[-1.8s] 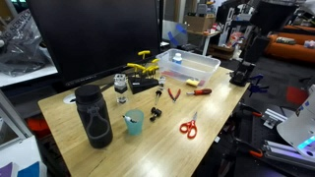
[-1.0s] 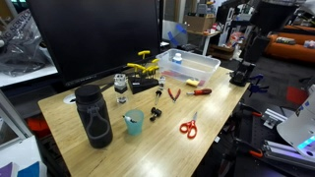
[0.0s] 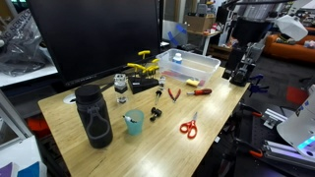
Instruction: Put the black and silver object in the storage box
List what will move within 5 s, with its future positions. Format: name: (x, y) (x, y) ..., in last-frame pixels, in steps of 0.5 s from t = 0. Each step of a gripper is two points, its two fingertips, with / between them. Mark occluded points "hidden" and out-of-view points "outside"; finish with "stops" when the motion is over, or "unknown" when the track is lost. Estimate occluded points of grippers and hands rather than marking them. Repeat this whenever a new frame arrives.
gripper: (230, 66)/(225, 76) (231, 64)/(226, 75) (219, 65)/(208, 71) (207, 79)/(193, 82) (206, 79)/(191, 82) (193, 81)/(178, 82) (174, 89)/(159, 88) (171, 91)/(156, 90) (169, 93)/(153, 90) (167, 95)/(152, 92) (166, 98)/(151, 94)

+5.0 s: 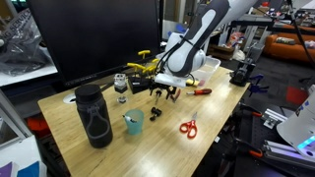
black and silver tool: (157, 97) (157, 97) (158, 97) (158, 95) (165, 86) (168, 70) (172, 65) (177, 68) (178, 69) (180, 61) hidden
gripper: (166, 98)/(151, 94) (162, 99)/(154, 97) (158, 99)/(157, 99) (158, 95)/(157, 95) (165, 87)/(164, 86) (170, 69)/(168, 69) (170, 62)/(169, 61) (179, 68)/(177, 67) (179, 68)/(177, 67) (180, 63)/(179, 62) (187, 50)/(186, 49)

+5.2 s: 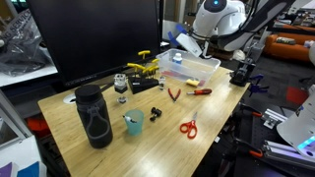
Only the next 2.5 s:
gripper: (191, 49)/(190, 48) (199, 53)/(199, 52) (202, 58)/(201, 57) (204, 63)/(198, 58) (203, 61)/(193, 51) (194, 53)/(183, 43)

